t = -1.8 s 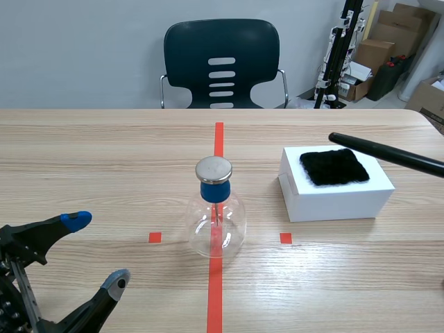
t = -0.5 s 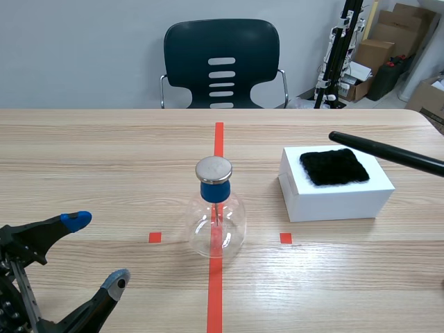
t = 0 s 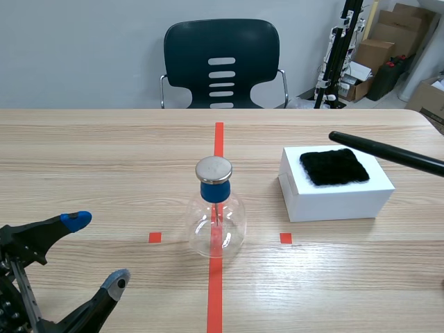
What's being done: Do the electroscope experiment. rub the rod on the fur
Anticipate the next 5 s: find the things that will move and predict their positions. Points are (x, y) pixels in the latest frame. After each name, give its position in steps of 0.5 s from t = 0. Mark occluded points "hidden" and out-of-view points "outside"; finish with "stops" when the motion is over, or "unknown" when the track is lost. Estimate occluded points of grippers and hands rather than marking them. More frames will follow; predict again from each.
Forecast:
black rod: (390, 153) (405, 95) (401, 115) (396, 141) (393, 157) (386, 158) (389, 161) (388, 158) (391, 161) (384, 153) (394, 162)

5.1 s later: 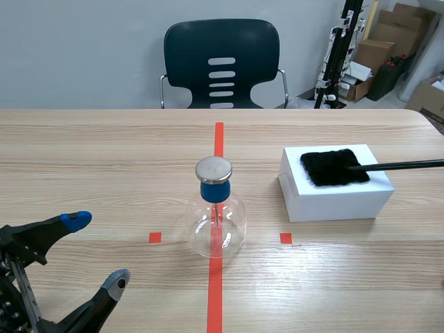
black rod: (398, 166) (384, 159) (389, 164) (395, 167) (398, 158) (377, 160) (355, 206) (349, 245) (351, 254) stops

